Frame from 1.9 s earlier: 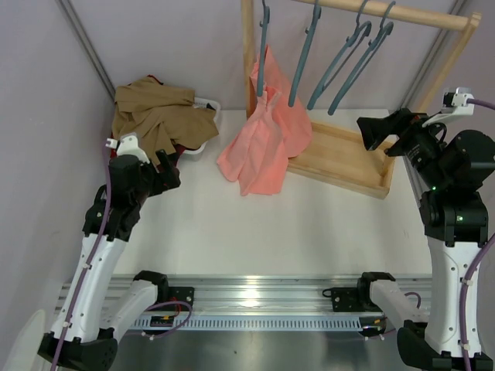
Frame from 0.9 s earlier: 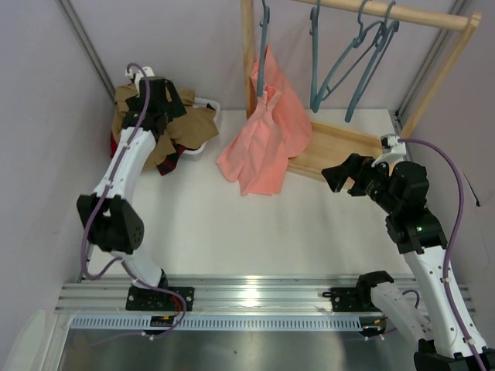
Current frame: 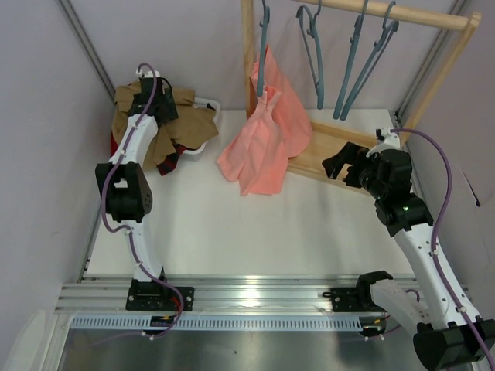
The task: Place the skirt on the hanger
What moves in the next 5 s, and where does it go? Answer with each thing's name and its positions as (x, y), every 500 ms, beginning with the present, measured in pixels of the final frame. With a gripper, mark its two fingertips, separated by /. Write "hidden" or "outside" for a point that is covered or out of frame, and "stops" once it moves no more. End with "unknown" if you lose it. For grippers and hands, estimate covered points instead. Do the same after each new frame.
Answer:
brown skirt: (159, 123) (160, 124) (178, 105) (208, 204) (222, 248) (224, 249) (226, 251) (267, 240) (243, 228) (239, 225) (263, 231)
pink skirt: (267, 133) (267, 133) (267, 133) (269, 134) (270, 134) (270, 134) (270, 134) (269, 133) (266, 127) (262, 123) (261, 122)
robot's left gripper: (152, 120)/(171, 116) (161, 110)/(161, 110) (173, 70)/(173, 70) (214, 173)/(214, 173) (220, 217)/(240, 231) (232, 202)/(254, 214) (259, 229)/(259, 229) (325, 205)/(325, 205) (242, 171)/(242, 171) (249, 204)/(249, 204) (294, 217)/(314, 238)
robot's right gripper: (324, 161)/(348, 167) (323, 159)/(347, 165) (320, 158)/(343, 164) (324, 170)/(346, 177) (313, 208)/(332, 218) (284, 223)/(303, 224) (310, 204)/(330, 214) (358, 173)/(380, 190) (347, 179)/(370, 193) (336, 184)/(357, 198) (350, 188)/(373, 202)

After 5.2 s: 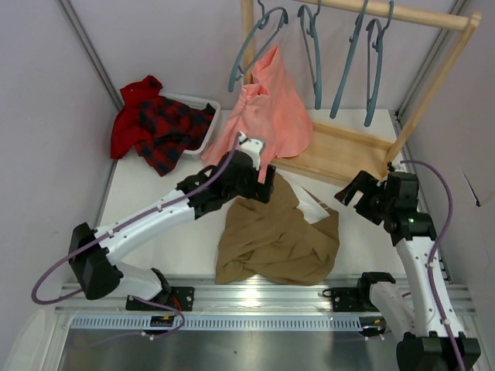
brown skirt: (276, 234) (276, 234) (276, 234) (277, 234) (278, 234) (277, 234) (283, 208) (288, 178) (276, 216) stops
robot's left gripper: (247, 180)/(273, 190) (263, 174)/(286, 182) (263, 171)/(282, 177) (266, 175)/(282, 181) (270, 175)/(292, 182) (271, 180)/(282, 184) (273, 162)/(273, 162) (257, 148)/(257, 148) (244, 224)/(244, 224) (244, 212)/(244, 212) (234, 213)/(234, 213)
robot's right gripper: (336, 196)/(356, 209) (332, 211)/(347, 223) (331, 212)/(342, 219) (336, 213)/(336, 213) (336, 205)/(336, 205) (336, 205)/(336, 205) (341, 188)/(341, 188) (348, 170)/(348, 170) (319, 217)/(334, 221) (287, 203)/(305, 202) (295, 212)/(304, 211)

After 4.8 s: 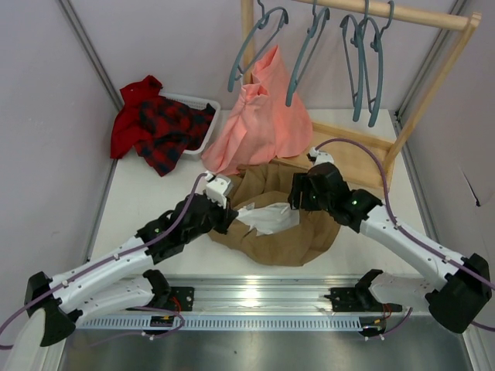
brown skirt: (275, 216) (272, 216) (278, 218) (281, 218) (280, 217) (279, 216) (275, 213) (264, 218) (259, 217) stops
robot's left gripper: (237, 212)/(237, 212) (225, 213)/(226, 213) (228, 182)/(229, 183) (258, 224)/(269, 232) (250, 251)/(277, 259) (249, 255)/(266, 256) (217, 195)/(217, 195) (224, 208)/(224, 208) (244, 201)/(267, 210) (280, 227)/(289, 233) (279, 224)/(291, 229)
robot's right gripper: (289, 199)/(307, 199) (301, 208)/(301, 208) (317, 201)/(317, 201) (317, 211)/(317, 211) (320, 208)/(320, 208) (320, 207)/(320, 207) (310, 204)/(310, 204) (298, 217)/(298, 217) (299, 225)/(299, 225) stops

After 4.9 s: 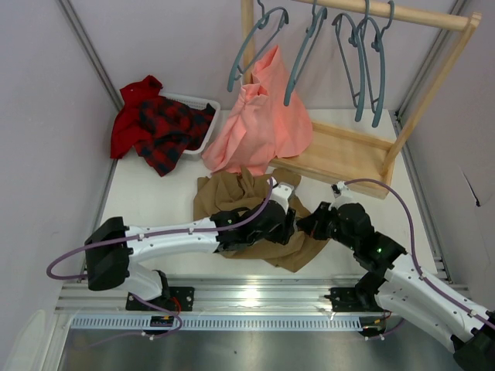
robot's left gripper: (280, 225)/(293, 231) (283, 223)/(294, 227) (278, 230)/(289, 233) (275, 219)/(287, 222) (282, 217)/(290, 220) (284, 222)/(284, 222) (287, 218)/(287, 218) (285, 222)/(285, 222) (279, 218)/(279, 218) (274, 216)/(274, 216) (275, 213)/(275, 213)
robot's right gripper: (298, 222)/(298, 222) (297, 223)/(297, 223) (298, 223)/(298, 223) (298, 223)/(298, 223) (297, 223)/(297, 223) (297, 222)/(297, 222) (305, 218)/(307, 218) (300, 220)/(306, 216) (284, 231)/(296, 222) (275, 231)/(293, 217) (271, 235)/(287, 218)

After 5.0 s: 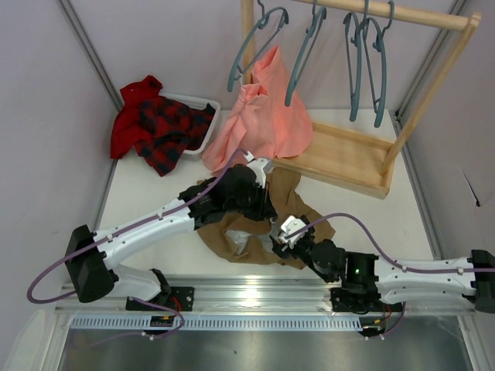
robot's left gripper: (275, 213)/(275, 213) (275, 214)/(275, 214) (275, 212)/(275, 212) (273, 209)/(273, 209) (271, 209)/(271, 209) (270, 208)/(270, 208) (270, 207)/(270, 207) (270, 206)/(270, 206) (260, 205)/(274, 205) (236, 183)/(260, 188) (248, 158)/(271, 169)
robot's right gripper: (271, 235)/(286, 218) (275, 220)/(289, 209) (287, 208)/(297, 200) (276, 227)/(291, 211) (269, 222)/(284, 208) (275, 214)/(279, 210) (269, 216)/(278, 208) (266, 216)/(273, 209) (273, 206)/(273, 206) (302, 197)/(302, 197) (307, 204)/(307, 204)

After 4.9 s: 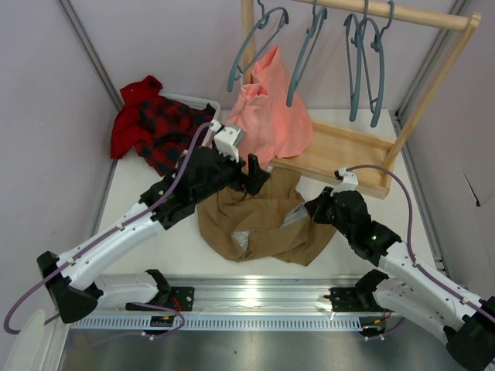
blue-grey plastic hanger: (307, 48) (307, 48) (307, 48) (306, 48) (304, 46) (286, 50) (262, 102) (248, 168) (252, 195) (256, 194) (258, 194)
robot's left gripper: (246, 162)/(269, 173) (281, 70)/(309, 81) (281, 61)/(306, 70) (293, 70)/(307, 76) (296, 66)/(298, 67) (272, 71)/(275, 72) (244, 125)/(246, 126) (217, 200)/(219, 201) (225, 222)/(226, 222) (229, 220)/(230, 220) (231, 222)/(232, 222)
robot's right gripper: (307, 204)/(307, 204) (309, 206)/(309, 206) (308, 206)/(308, 206) (307, 207)/(307, 207) (307, 207)/(307, 207) (308, 206)/(308, 206) (312, 204)/(312, 204) (314, 195)/(314, 195) (311, 188)/(311, 188) (311, 184)/(311, 184) (311, 183)/(311, 183)

